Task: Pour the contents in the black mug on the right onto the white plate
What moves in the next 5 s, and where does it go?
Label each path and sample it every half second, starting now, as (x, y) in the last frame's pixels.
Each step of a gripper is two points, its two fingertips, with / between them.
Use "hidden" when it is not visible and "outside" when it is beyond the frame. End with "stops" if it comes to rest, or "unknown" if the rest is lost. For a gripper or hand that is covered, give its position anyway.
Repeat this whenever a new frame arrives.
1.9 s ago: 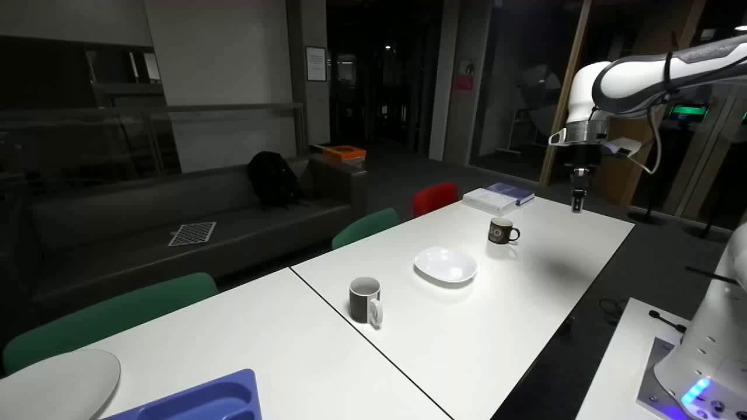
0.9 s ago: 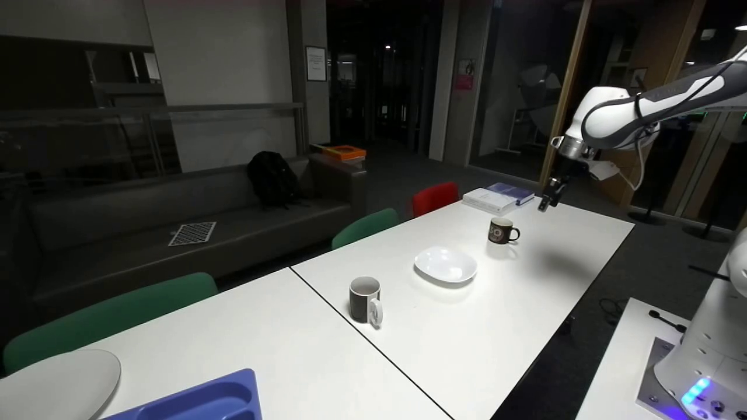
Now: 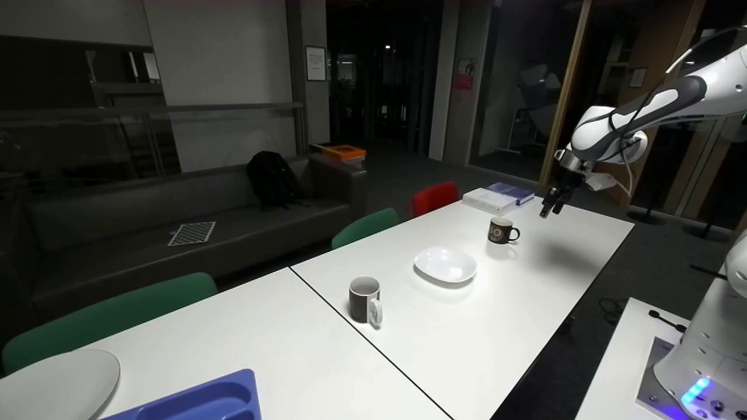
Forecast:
gripper: (555, 213)/(543, 217) (545, 207)/(531, 211) (545, 207)/(534, 215) (545, 207)/(534, 216) (541, 207)/(531, 216) (532, 213)/(522, 221) (529, 216)/(522, 225) (524, 217)/(517, 225) (517, 219)/(509, 226) stops

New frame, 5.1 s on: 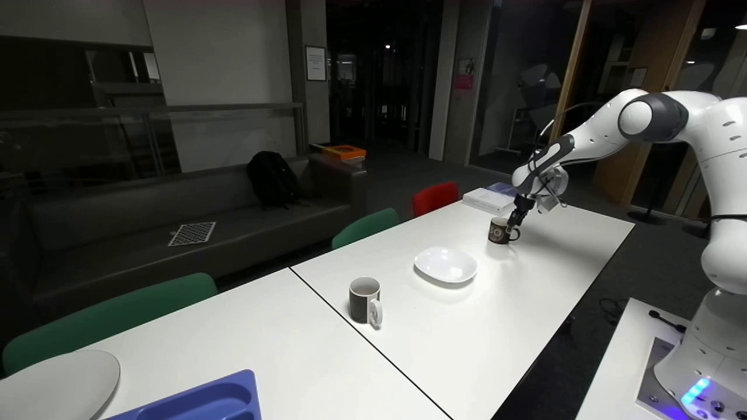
black mug with emblem: (502, 231) (502, 231) (500, 232) (497, 227) (494, 222) (492, 216) (477, 213) (466, 211) stops
gripper: (518, 225)/(509, 232) (517, 227)/(510, 234) (514, 231)/(512, 233) (514, 231)/(512, 233) (517, 227)/(515, 229) (507, 214)/(505, 216) (490, 208)/(488, 211) (479, 207)/(478, 210) stops

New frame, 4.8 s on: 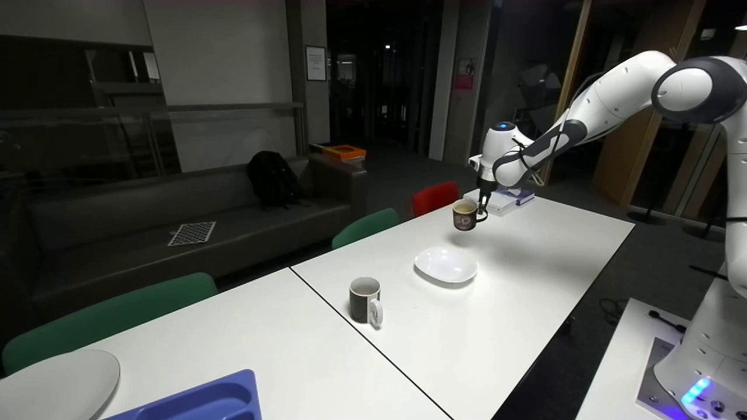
black mug with emblem: (467, 215) (458, 214) (454, 213) (454, 213) (452, 213) (449, 213) (444, 215) (441, 227) (442, 229) (442, 230) (444, 236)
tan grains: (465, 210) (456, 210) (453, 212) (452, 213) (450, 213) (447, 213) (443, 217) (440, 229) (441, 231) (441, 232) (443, 239)
gripper: (480, 210)/(480, 213) (473, 208)/(472, 211) (467, 208)/(468, 213) (467, 206)/(468, 211) (462, 205)/(464, 209) (460, 203)/(462, 207) (455, 205)/(457, 210) (452, 217)/(454, 221) (453, 220)/(455, 224) (454, 220)/(456, 225) (455, 228)/(457, 232)

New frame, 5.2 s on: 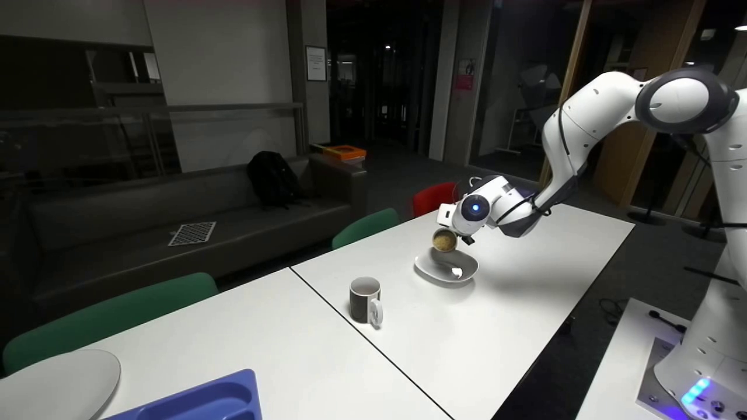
tan grains: (444, 243) (446, 240) (448, 238) hidden hidden hidden (444, 271) stops
gripper: (456, 230)/(458, 234) (458, 228)/(461, 233) (461, 223)/(463, 227) (462, 217)/(465, 222) (462, 213)/(465, 217) (461, 213)/(465, 217) (460, 213)/(464, 217) (459, 211)/(463, 214) (460, 209)/(465, 212) stops

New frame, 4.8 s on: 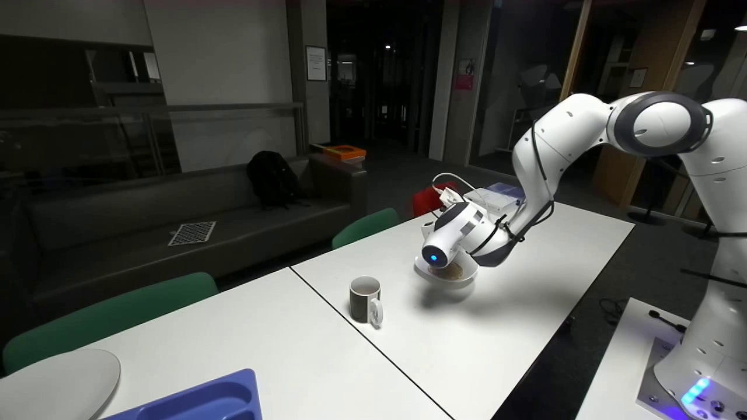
gripper: (461, 205)/(466, 208) (463, 201)/(468, 204) (463, 198)/(468, 201) (463, 197)/(468, 199) (464, 194)/(469, 196) (464, 191)/(469, 194) (464, 189)/(469, 191) (465, 186)/(470, 188) (464, 185)/(469, 187) stops

